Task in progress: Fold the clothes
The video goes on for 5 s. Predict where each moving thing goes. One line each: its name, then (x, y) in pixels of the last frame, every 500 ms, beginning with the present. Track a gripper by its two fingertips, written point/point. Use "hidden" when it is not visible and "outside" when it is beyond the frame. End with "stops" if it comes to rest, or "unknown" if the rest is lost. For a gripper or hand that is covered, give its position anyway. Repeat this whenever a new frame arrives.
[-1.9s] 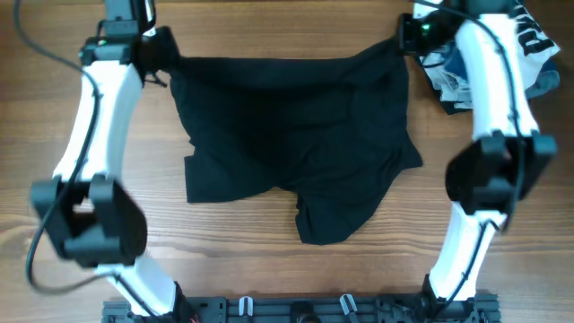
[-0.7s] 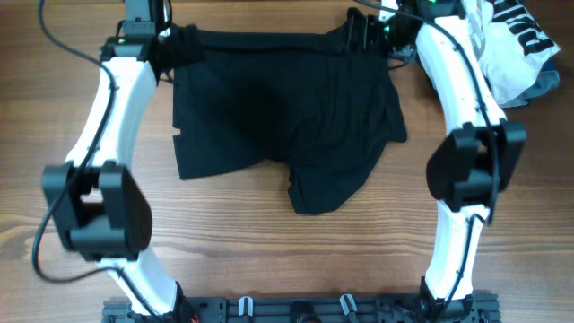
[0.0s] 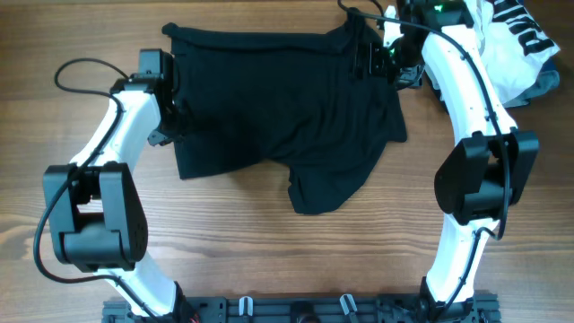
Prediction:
robot's left gripper: (174, 135)/(186, 130) (181, 142)/(192, 137) (179, 139)/(188, 135) (181, 139)/(185, 138) (182, 138)/(184, 138) (183, 142)/(183, 142) (170, 122)/(170, 122) (143, 91)/(143, 91) (151, 126)/(157, 123) (168, 155)/(173, 152) (172, 157)/(184, 151)
robot's right gripper: (350, 77)/(390, 82) (350, 79)/(389, 85) (350, 79)/(389, 85) (350, 79)/(389, 84) (350, 79)/(389, 84) (350, 79)/(389, 84) (350, 80)/(389, 84) (352, 87)/(389, 91) (368, 118)/(405, 124) (362, 141)/(397, 147) (345, 143)/(383, 146)

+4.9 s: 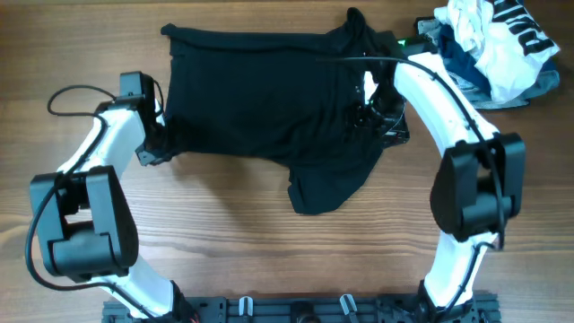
black shirt: (290, 103) (290, 103) (290, 103) (289, 103) (288, 105) (287, 111) (287, 116) stops
robot's left gripper: (173, 154)/(180, 151) (167, 147)/(189, 137) (190, 157)/(190, 157) (169, 134)/(169, 134) (162, 130)/(162, 130) (161, 131)/(161, 131) (144, 129)/(145, 129) (152, 136)/(152, 136) (152, 136)/(153, 136) (153, 138)/(153, 138) (153, 143)/(153, 143)
robot's right gripper: (345, 143)/(382, 146) (336, 145)/(379, 146) (340, 157)/(382, 160) (329, 184)/(364, 187) (325, 200)/(357, 204) (349, 207)/(349, 207) (391, 170)/(391, 170) (350, 200)/(371, 200) (334, 209)/(367, 211) (341, 205)/(354, 208) (364, 214)/(364, 214)

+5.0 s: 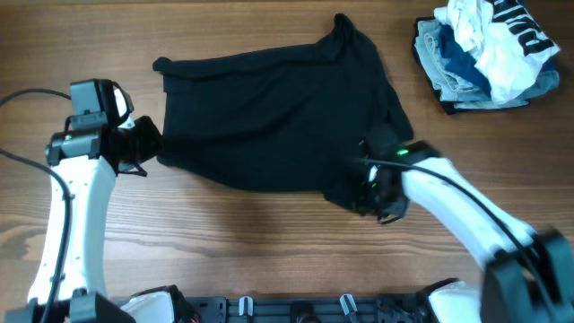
black shirt: (287, 119) (295, 123) (302, 125) (297, 122) (297, 122) (297, 122) (297, 122) (297, 122) (294, 119) (289, 115) (288, 115)
robot's left gripper: (152, 143)/(152, 142) (146, 147)/(147, 147) (152, 152)/(152, 152) (159, 145)/(159, 145) (176, 131)/(176, 131) (171, 140)/(187, 132) (139, 86)/(179, 72) (156, 113)/(190, 109) (169, 121)/(177, 120) (163, 106)/(163, 106) (155, 92)/(155, 92)
robot's right gripper: (367, 209)/(367, 209) (414, 178)/(414, 178) (408, 160)/(408, 160) (387, 104)/(387, 104) (375, 83)/(375, 83) (353, 87)/(383, 89) (337, 74)/(379, 68) (338, 75)/(379, 69) (338, 75)/(380, 69) (336, 48)/(376, 41) (320, 52)/(345, 50)

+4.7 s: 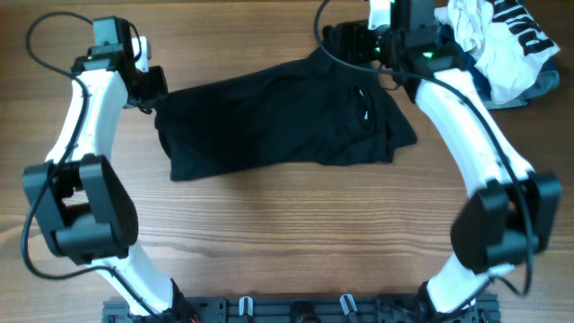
black shirt: (288, 114) (288, 115) (288, 116) (288, 116) (288, 116) (286, 119) (287, 124) (288, 130) stops
robot's left gripper: (155, 92)/(155, 92) (158, 92)/(158, 92) (162, 91)/(162, 91) (162, 92)/(162, 92) (161, 93)/(161, 93) (152, 94)/(152, 94) (152, 107)/(152, 107) (152, 112)/(153, 112) (146, 125)/(169, 121) (160, 138)/(194, 131) (167, 147)/(201, 141)
robot's right gripper: (331, 33)/(370, 26) (322, 48)/(338, 48) (322, 57)/(337, 59) (325, 54)/(339, 56) (329, 57)/(329, 57) (356, 47)/(356, 47) (370, 90)/(370, 90) (381, 119)/(382, 119) (371, 131)/(388, 133) (360, 74)/(390, 74) (357, 71)/(390, 71)

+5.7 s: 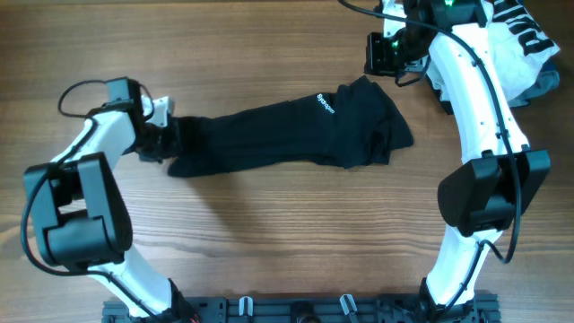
black shirt: (290, 134) (252, 128) (251, 123) (273, 128) (283, 129) stops
robot's left gripper: (184, 150)/(185, 150) (138, 115)/(138, 114) (148, 100)/(148, 100) (206, 115)/(207, 115) (246, 110)/(252, 111) (224, 105)/(263, 109) (220, 115)/(227, 115) (251, 123)/(252, 123) (264, 124)/(264, 124) (268, 121)/(271, 121) (276, 120)/(310, 124)
robot's right gripper: (366, 68)/(368, 69) (334, 91)/(334, 91) (317, 129)/(317, 129) (317, 128)/(317, 128) (317, 129)/(317, 129) (322, 128)/(322, 128) (325, 127)/(325, 127) (325, 127)/(325, 127) (332, 120)/(332, 120) (360, 85)/(364, 87) (365, 87)/(382, 95)

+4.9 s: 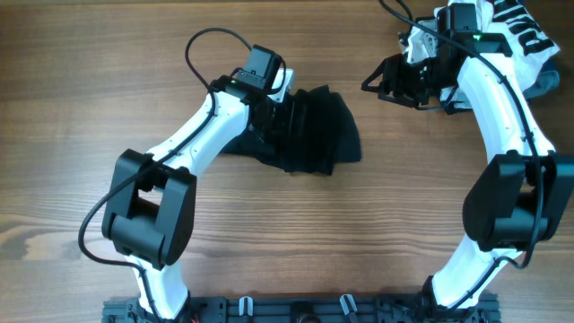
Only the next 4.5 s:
black shirt: (286, 128) (285, 128) (285, 128) (285, 128) (279, 130) (314, 124) (327, 122) (308, 124) (296, 125) (295, 125)
robot's left gripper: (274, 120)/(307, 125) (268, 105)/(307, 107) (183, 69)/(225, 59) (160, 85)/(201, 71) (159, 89)/(201, 75) (159, 89)/(201, 75) (155, 85)/(198, 71) (159, 91)/(200, 77) stops
robot's right gripper: (365, 87)/(380, 95) (367, 93)/(388, 101) (349, 118)/(372, 125) (342, 128)/(365, 136) (336, 144)/(336, 144) (390, 130)/(390, 130) (334, 102)/(335, 102) (272, 137)/(304, 129) (275, 100)/(307, 94) (295, 141)/(311, 135)

